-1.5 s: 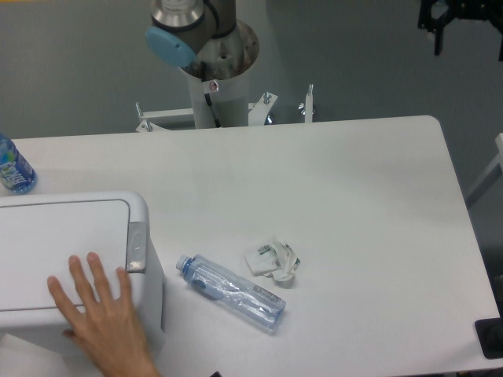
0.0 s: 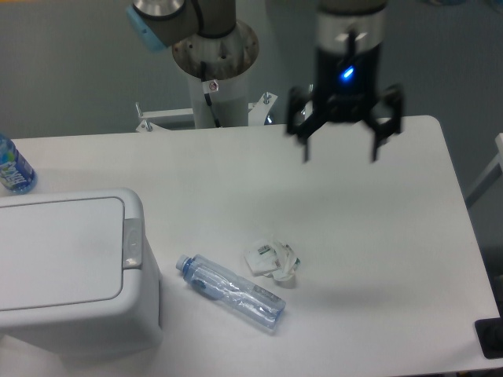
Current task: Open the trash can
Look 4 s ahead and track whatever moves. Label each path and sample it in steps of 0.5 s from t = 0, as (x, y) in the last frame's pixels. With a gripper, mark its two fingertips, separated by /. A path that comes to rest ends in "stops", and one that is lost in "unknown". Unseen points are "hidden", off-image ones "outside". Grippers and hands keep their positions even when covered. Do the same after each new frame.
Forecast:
gripper: (371, 156)/(308, 155) (289, 226)/(227, 230) (236, 247)/(174, 248) (208, 253)/(145, 253) (201, 258)/(139, 257) (202, 260)/(140, 259) (202, 261)/(140, 261) (202, 261)/(139, 260) (308, 216)/(244, 225)

